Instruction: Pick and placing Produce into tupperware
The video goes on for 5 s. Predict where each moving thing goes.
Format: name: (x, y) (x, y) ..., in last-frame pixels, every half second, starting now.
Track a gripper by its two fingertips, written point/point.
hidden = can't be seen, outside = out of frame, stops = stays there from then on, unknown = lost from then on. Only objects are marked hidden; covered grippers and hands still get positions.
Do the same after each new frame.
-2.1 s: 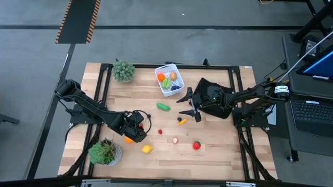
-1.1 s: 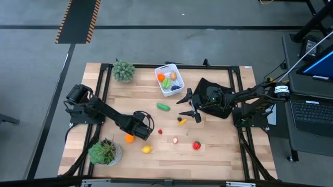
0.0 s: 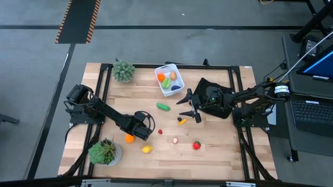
red toy strawberry: hidden hidden hidden (148, 114) (150, 112) (151, 99) (162, 88) (164, 84) (164, 82) (163, 79) (167, 81)
robot's left gripper: (140, 124)/(143, 126) (141, 120)/(144, 123) (144, 110)/(147, 114) (150, 111)/(151, 116) (153, 110)/(152, 115) (154, 97)/(154, 102) (164, 86)/(164, 90) (170, 79)/(170, 83) (167, 78)/(167, 82) (166, 77)/(167, 81) (169, 82)/(169, 85)
robot's right gripper: (179, 114)/(176, 104) (179, 114)/(176, 105) (183, 112)/(180, 103) (186, 112)/(183, 102) (186, 110)/(183, 100) (186, 109)/(183, 99) (186, 108)/(183, 99) (187, 111)/(184, 102) stops

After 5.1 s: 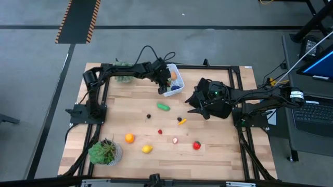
robot's left gripper: (169, 82)/(170, 86) (167, 84)/(168, 87) (167, 83)/(168, 88) (170, 79)/(170, 83) (164, 89)/(164, 94) (151, 106)/(150, 110) (149, 115)/(148, 118) stops
robot's right gripper: (187, 112)/(185, 103) (187, 112)/(185, 103) (187, 112)/(185, 103) (187, 112)/(185, 103) (188, 116)/(185, 107) (191, 121)/(188, 112) (191, 126)/(189, 117) (187, 126)/(185, 117) (187, 123)/(186, 114) (187, 126)/(186, 118) (186, 127)/(185, 119)

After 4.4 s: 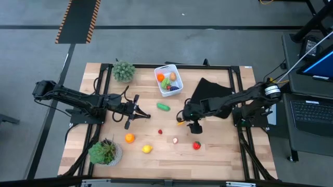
small yellow toy pepper: (182, 122) (182, 122) (182, 122) (182, 122) (182, 122) (183, 122) (181, 112) (182, 101) (182, 90) (178, 87) (173, 83)
robot's right gripper: (187, 126)/(186, 117) (186, 127)/(185, 119) (185, 127)/(184, 120) (184, 125)/(184, 122) (184, 124)/(184, 124) (184, 124)/(184, 124) (180, 114)/(180, 114) (180, 101)/(180, 101) (181, 90)/(181, 90) (174, 84)/(174, 84) (173, 83)/(173, 83)

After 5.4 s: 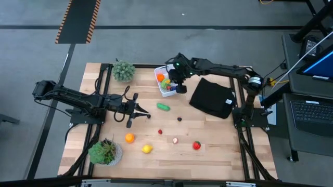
small yellow toy pepper: (170, 81) (169, 84) (168, 88) (167, 88) (167, 89) (166, 89) hidden hidden (172, 77) stops
robot's right gripper: (171, 82)/(171, 82) (170, 85)/(170, 85) (170, 89)/(170, 89) (169, 90)/(169, 90) (169, 90)/(169, 90) (169, 91)/(168, 90) (168, 90)/(168, 89) (170, 89)/(170, 85) (176, 85)/(175, 81) (181, 101)/(180, 96) (183, 114)/(183, 109)

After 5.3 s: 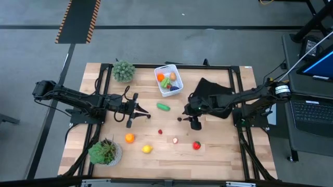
dark toy blackberry: (180, 119) (180, 119) (180, 119) (180, 119) (180, 119) (180, 119) (180, 119) (178, 119) (173, 110) (171, 107) (174, 97)
robot's right gripper: (183, 120)/(183, 115) (183, 123)/(182, 118) (181, 121)/(181, 116) (180, 121)/(180, 116) (179, 122)/(179, 117) (179, 122)/(179, 117) (179, 122)/(179, 118) (178, 121)/(178, 118) (172, 112)/(172, 109) (169, 111)/(169, 108) (171, 95)/(172, 93)

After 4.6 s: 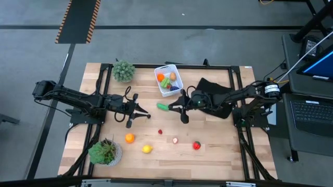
dark toy blackberry: (170, 107) (174, 95) (178, 83) (178, 77) hidden hidden hidden hidden hidden hidden hidden
robot's right gripper: (169, 109)/(169, 106) (173, 92)/(174, 89) (175, 84)/(177, 82) (176, 77)/(178, 75) (170, 73)/(172, 71) (170, 77)/(171, 74) (170, 79)/(170, 77) (168, 77)/(168, 74) (167, 78)/(168, 76) (168, 74)/(168, 72) (166, 74)/(167, 70)

